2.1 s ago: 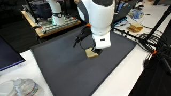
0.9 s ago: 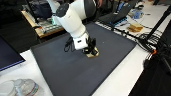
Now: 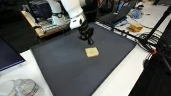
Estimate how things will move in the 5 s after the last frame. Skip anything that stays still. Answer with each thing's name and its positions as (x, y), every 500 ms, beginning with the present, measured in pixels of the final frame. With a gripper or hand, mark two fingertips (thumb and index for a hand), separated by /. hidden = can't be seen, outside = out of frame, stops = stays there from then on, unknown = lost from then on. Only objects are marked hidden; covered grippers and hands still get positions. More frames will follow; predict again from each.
black square stamp block: (91, 43) (94, 38) (96, 34) (94, 34) (94, 38) (93, 45) (93, 50) (92, 52) stops
gripper: (89, 43)/(91, 41) (93, 37)/(95, 36) (95, 33)/(97, 32) (92, 33)/(94, 32) (93, 37)/(94, 36) (92, 45)/(94, 44) (92, 49)/(93, 48) (91, 51)/(93, 50) stops

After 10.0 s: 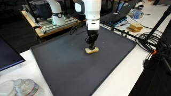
black square stamp block: (92, 48) (92, 45) (93, 43) (94, 42) (96, 44) (98, 46) (100, 48) (100, 50) (100, 52) (99, 54) (97, 56)
gripper: (91, 47)/(92, 46) (91, 43)/(92, 42) (91, 42)/(93, 41) (94, 40)/(95, 40) (98, 42)/(99, 42) (98, 44)/(100, 45) (99, 47)/(101, 47) (99, 49)/(101, 48) (99, 51)/(101, 50) (98, 54)/(100, 53) (96, 56)/(98, 55)

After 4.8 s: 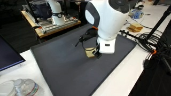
black square stamp block: (98, 55) (96, 57) hidden (96, 57) (94, 54) (91, 53) (89, 51) (89, 49) (90, 47) (93, 43) (93, 41)
human hand: outside outside outside (101, 2)/(102, 4) (99, 3)/(101, 6) (98, 4)/(100, 7) (98, 5)/(99, 8) stops
gripper: (97, 55)/(98, 54) (96, 59)/(97, 57) (95, 60)/(97, 58) (94, 58)/(96, 56) (91, 54)/(93, 52) (88, 52)/(90, 51) (87, 51)/(89, 50) (87, 48)/(89, 47) (88, 46)/(90, 45) (91, 43)/(94, 42) (93, 39)/(95, 38)

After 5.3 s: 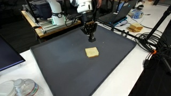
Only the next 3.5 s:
black square stamp block: (92, 39) (91, 38) (91, 41) (91, 44) (91, 47) (90, 49) stops
human hand: (97, 5)/(98, 8) (97, 5)/(98, 8) (98, 5)/(98, 7) (98, 4)/(99, 7) (99, 3)/(100, 6) (99, 3)/(100, 5) outside outside
gripper: (91, 39)/(93, 38) (89, 38)/(91, 37) (90, 37)/(92, 36) (89, 42)/(91, 41) (89, 46)/(91, 45) (89, 48)/(91, 47) stops

